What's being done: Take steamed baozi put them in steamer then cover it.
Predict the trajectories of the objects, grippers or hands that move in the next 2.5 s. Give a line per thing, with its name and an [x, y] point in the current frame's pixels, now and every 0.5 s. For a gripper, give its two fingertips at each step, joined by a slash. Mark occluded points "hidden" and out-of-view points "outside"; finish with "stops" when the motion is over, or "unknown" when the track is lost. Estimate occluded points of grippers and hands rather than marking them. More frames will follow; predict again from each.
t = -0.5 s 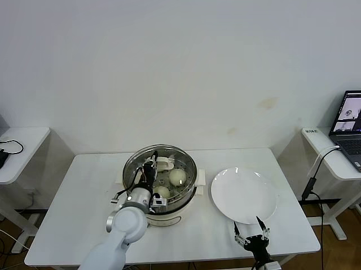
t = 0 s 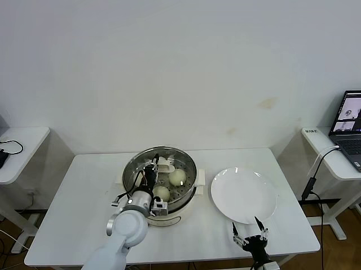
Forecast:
robot's left gripper: [157, 155]/[157, 157] [159, 154]/[160, 157] [154, 151]/[157, 164] [138, 165]/[152, 181] [86, 200]/[115, 205] [64, 224]/[93, 221]
robot's right gripper: [257, 219]/[235, 223] [256, 219]/[234, 224] [255, 220]/[234, 224] [255, 221]/[234, 226] [254, 223]/[232, 229] [251, 223]/[229, 229]

